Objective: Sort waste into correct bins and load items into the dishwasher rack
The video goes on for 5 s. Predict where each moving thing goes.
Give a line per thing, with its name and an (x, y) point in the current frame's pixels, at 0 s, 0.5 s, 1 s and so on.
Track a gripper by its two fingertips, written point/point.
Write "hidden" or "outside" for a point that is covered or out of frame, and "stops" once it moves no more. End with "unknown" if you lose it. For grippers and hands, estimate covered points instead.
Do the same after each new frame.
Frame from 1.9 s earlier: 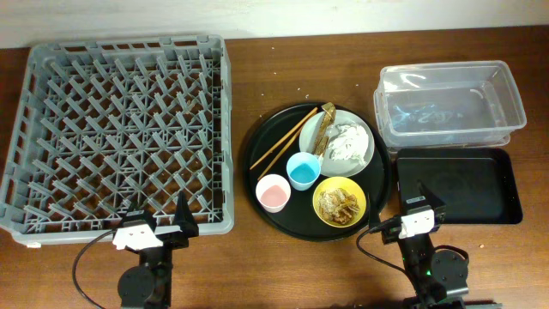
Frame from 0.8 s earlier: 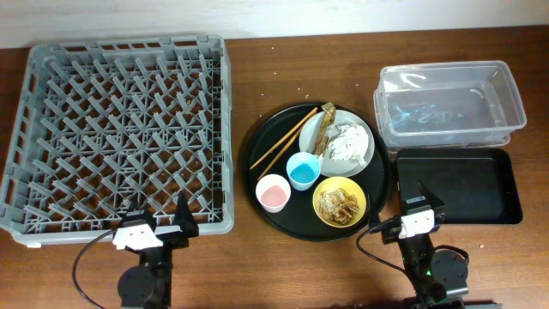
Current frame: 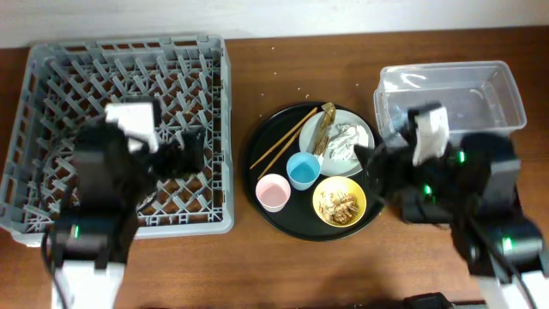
gold wrapper: (324, 130) (342, 119) (413, 76) (418, 98) hidden (419, 104) hidden (419, 104) stops
crumpled white napkin: (347, 143) (347, 143) (347, 143) (347, 143) (407, 121) (432, 112) hidden (434, 112) stops
blue cup: (303, 171) (303, 171) (303, 171) (303, 171) (303, 171) (303, 171) (281, 128) (258, 151) (244, 145) (122, 182) (104, 200)
robot's left gripper: (153, 133)/(201, 133) (177, 133)/(219, 131) (177, 132)/(219, 131) (177, 132)/(219, 131) (177, 132)/(219, 131) (178, 129)/(220, 128) (209, 122)/(213, 135) (255, 147)/(250, 165) (257, 137)/(253, 158) (118, 182)/(138, 160) (95, 213)/(118, 187)
robot's right gripper: (357, 148)/(400, 133) (308, 139)/(332, 139) (433, 83)/(436, 87) (336, 148)/(357, 148) (412, 82)/(437, 94) (308, 159)/(322, 155) (306, 111)/(306, 110) (266, 129)/(266, 129) (255, 126)/(255, 125) (322, 137)/(354, 143) (331, 143)/(366, 147)

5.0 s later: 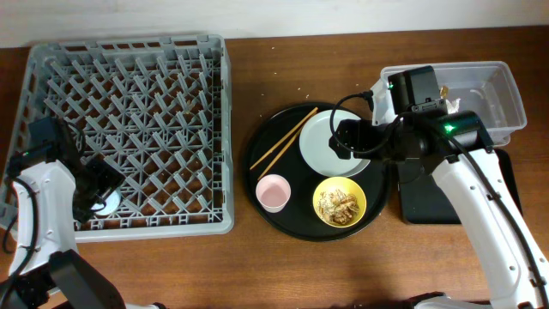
blue cup: (104, 200) (102, 211) (108, 205) (105, 212) (105, 212) hidden (105, 212) stops
pink cup: (273, 193) (273, 193) (273, 193) (273, 193) (279, 142) (272, 130) (145, 156) (48, 209) (53, 219) stops
yellow bowl: (339, 202) (339, 202) (339, 202) (339, 202) (339, 202) (339, 202) (339, 202) (339, 202) (339, 202) (343, 202) (393, 180)
food scraps: (338, 206) (338, 206) (338, 206) (338, 206) (338, 206) (338, 206) (338, 206) (338, 206) (339, 206) (342, 206) (392, 185)
robot's left gripper: (95, 213)/(118, 187) (95, 222)/(113, 197) (101, 214)/(112, 185) (117, 151)/(154, 131) (200, 116)/(215, 120) (277, 135)/(275, 157) (143, 154)/(168, 142) (40, 226)/(55, 198) (54, 210)/(76, 169) (186, 115)/(229, 120) (185, 115)/(229, 120)
robot's right gripper: (331, 143)/(366, 147) (331, 143)/(366, 147) (331, 144)/(366, 148) (282, 181)/(302, 176) (304, 116)/(304, 116) (290, 127)/(290, 127) (316, 123)/(327, 121) (307, 147)/(328, 144) (317, 152)/(341, 150) (311, 205)/(328, 200) (341, 181)/(341, 181)

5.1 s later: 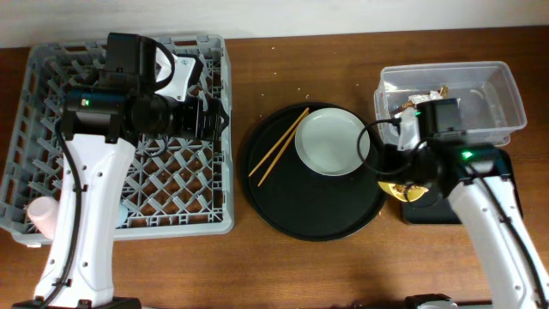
yellow bowl: (405, 175) (421, 164) (437, 165) (396, 170) (324, 209) (323, 208) (323, 208) (323, 208) (322, 208) (320, 208) (317, 204)
food scraps: (404, 179) (429, 193) (435, 192) (437, 191) (435, 185) stops
robot's left gripper: (185, 115)/(228, 120) (185, 115)/(228, 120) (185, 115)/(228, 120) (185, 114)/(228, 120) (185, 115)/(228, 120) (185, 115)/(228, 120) (185, 115)/(228, 120) (197, 111)/(238, 115) (300, 184)/(311, 189) (302, 200)/(302, 200) (286, 189)/(305, 199)
robot's right gripper: (377, 167)/(377, 167) (418, 156)/(418, 156) (443, 158)/(443, 158) (360, 175)/(361, 175) (298, 214)/(320, 205) (397, 167)/(460, 156) (414, 180)/(460, 191) (410, 180)/(455, 191) stops

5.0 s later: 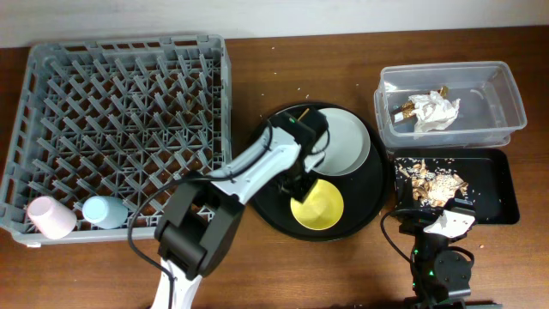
yellow bowl: (317, 204) hidden hidden (138, 126) (141, 128) (141, 128) (141, 128) (141, 128) hidden hidden (141, 128)
wooden chopstick: (279, 142) (282, 147) (282, 147) (282, 147) (282, 147) (278, 146) (278, 147) (277, 149) (238, 128) (208, 117) (214, 137)
robot's left gripper: (286, 189)/(305, 199) (122, 103)/(122, 103) (89, 122)/(89, 122) (148, 152)/(176, 151) (274, 131)/(285, 137) (271, 148)/(284, 155) (270, 142)/(280, 148) (270, 142)/(282, 149) (278, 153)/(278, 153) (209, 110)/(209, 110) (232, 118)/(254, 119)

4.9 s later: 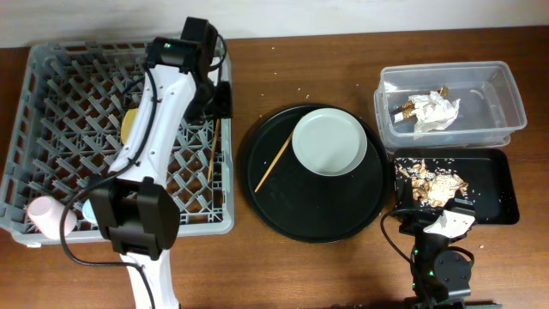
wooden chopstick: (280, 155) (280, 155) (280, 155) (249, 112) (233, 123) (217, 134) stops
grey plate: (329, 142) (329, 142) (329, 142) (329, 142) (329, 142) (329, 142) (235, 121) (142, 101) (161, 121) (166, 129) (161, 129)
robot's left gripper: (210, 117)/(231, 115) (259, 153)/(276, 158) (262, 171)/(277, 176) (249, 134)/(249, 134) (201, 128)/(225, 127) (291, 145)/(308, 148) (273, 135)/(273, 135) (95, 97)/(95, 97) (147, 100)/(147, 100) (171, 123)/(219, 123) (144, 111)/(206, 110)

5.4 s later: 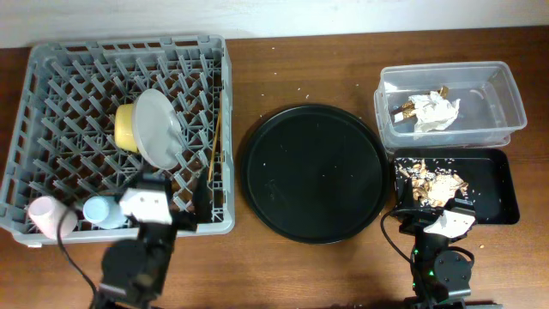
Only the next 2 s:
robot's left gripper: (150, 161)/(203, 167) (154, 194)/(201, 195) stops

